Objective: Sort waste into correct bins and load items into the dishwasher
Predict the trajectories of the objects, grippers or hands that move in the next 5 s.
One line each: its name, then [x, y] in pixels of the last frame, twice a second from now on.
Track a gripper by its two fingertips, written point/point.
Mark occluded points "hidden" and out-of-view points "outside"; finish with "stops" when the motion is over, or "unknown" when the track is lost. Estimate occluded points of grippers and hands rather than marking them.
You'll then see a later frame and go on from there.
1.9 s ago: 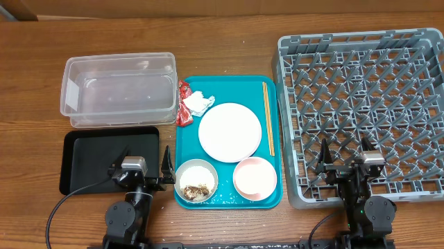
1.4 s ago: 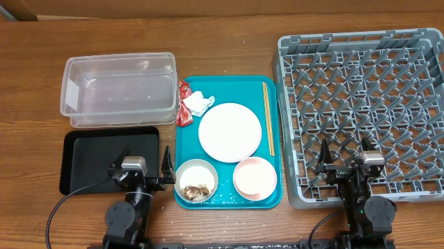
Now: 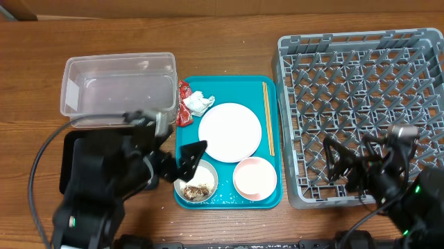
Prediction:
white cup: [255, 178] [255, 178] [253, 179] [248, 169] [235, 122] [239, 124] [239, 127] [239, 124] [296, 129] [318, 154] hidden
robot's left gripper: [174, 130]/[206, 143] [217, 145]/[246, 159] [227, 169]/[249, 180] [236, 170]/[236, 170] [209, 113]/[209, 113] [227, 124]/[227, 124] [227, 125]/[227, 125] [220, 118]/[229, 124] [182, 120]/[208, 117] [163, 117]/[196, 118] [124, 116]/[166, 115]
robot's right gripper: [325, 142]/[364, 137] [311, 128]/[343, 128] [311, 122]/[342, 132] [311, 126]/[342, 137] [295, 125]/[314, 122] [266, 142]/[271, 120] [248, 142]/[251, 124] [249, 136]/[256, 122] [313, 148]/[335, 152] [315, 152]/[342, 161] [290, 141]/[318, 144]

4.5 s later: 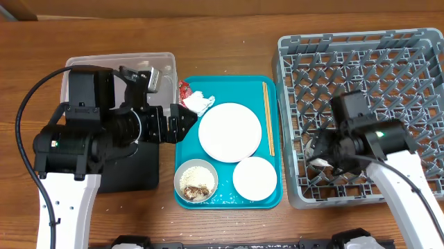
white cup: [318, 154] hidden hidden hidden [313, 164] stops
pink bowl: [255, 178] [255, 178] [255, 178] [252, 173] [250, 166] [292, 119] [376, 68] [423, 80] [421, 89] [406, 88] [415, 89]
robot's left gripper: [163, 117]/[196, 118] [124, 116]/[166, 115] [88, 139]/[134, 126] stops
robot's right gripper: [315, 152]/[342, 161] [290, 141]/[318, 144] [260, 166]/[281, 159] [260, 169]/[272, 162] [267, 167]/[268, 166] [314, 117]/[315, 116] [403, 88]/[403, 88] [432, 104]/[432, 104] [429, 109]/[429, 109] [410, 101]/[411, 101] [429, 101]/[429, 101]

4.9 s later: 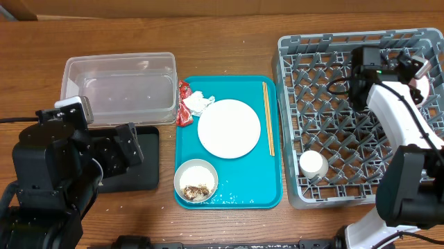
pink bowl: [415, 89] [416, 89] [399, 89] [374, 93] stops
pale pink plate: [229, 129] [229, 129] [229, 129] [229, 129] [229, 129] [229, 129] [228, 130] [230, 124] [266, 77] [320, 72] [375, 66]
robot's right gripper: [425, 102]/[425, 102] [426, 103]/[426, 103] [396, 98]/[412, 101] [359, 88]/[385, 92] [262, 116]/[283, 114] [247, 146]/[262, 152] [247, 154]/[252, 156] [253, 139]/[253, 139] [336, 88]/[336, 88] [407, 86]/[408, 86] [395, 95]/[395, 95]

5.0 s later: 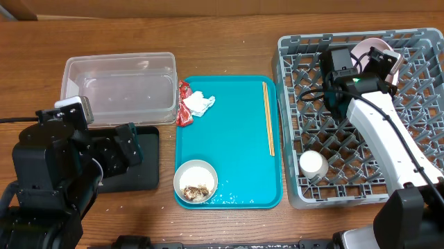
pale pink plate: [375, 66] [370, 74] [365, 83] [359, 91] hidden [357, 95] stops
wooden chopstick: [267, 119] [267, 119] [267, 119] [267, 119] [267, 119] [267, 119] [267, 119] [267, 119] [257, 119] [255, 120] [253, 120]
wooden chopstick: [270, 119] [270, 119] [270, 119] [270, 119] [270, 119] [270, 119] [270, 119] [270, 119] [261, 119] [257, 120] [255, 120]
robot's right gripper: [395, 95]/[395, 95] [389, 91]/[389, 91] [383, 94]/[386, 94] [364, 90]/[389, 99] [281, 94]/[304, 97] [235, 118]/[258, 115] [252, 125]/[269, 121] [261, 119]/[274, 117] [258, 128]/[268, 126] [246, 130]/[258, 126] [240, 126]/[251, 124]

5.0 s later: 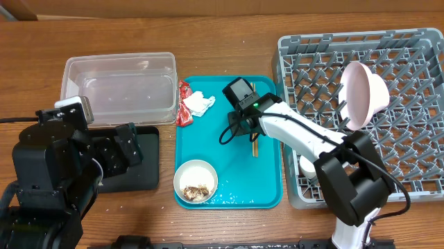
wooden chopstick: [253, 120] [253, 120] [250, 120] [264, 112] [278, 104] [292, 97] [294, 98] stops
wooden chopstick: [255, 120] [255, 120] [270, 121] [270, 121] [270, 121] [270, 121] [268, 122] [265, 123] [266, 122] [280, 111] [294, 101]
robot's right gripper: [240, 126]/[251, 124] [246, 123]/[257, 121] [248, 124]/[255, 123] [255, 123]/[255, 123] [297, 81]/[297, 81] [284, 101]/[298, 98] [257, 113]/[267, 110] [265, 123]/[274, 121] [263, 128]/[263, 128] [270, 83]/[270, 83] [293, 89]/[303, 88]

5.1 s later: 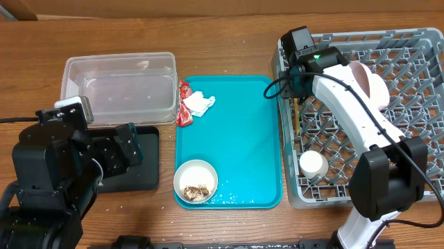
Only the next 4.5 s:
robot's left gripper: [87, 141]/[133, 127] [87, 141]/[133, 127] [87, 141]/[133, 127] [87, 141]/[133, 127] [87, 141]/[133, 127] [87, 141]/[133, 127] [87, 141]/[133, 127] [88, 141]/[134, 127] [163, 117]/[198, 113] [190, 107]/[216, 110]
robot's right gripper: [291, 92]/[306, 90] [269, 94]/[311, 83] [321, 134]/[369, 126] [363, 112]/[412, 119] [332, 139]/[370, 141] [322, 139]/[358, 139] stops

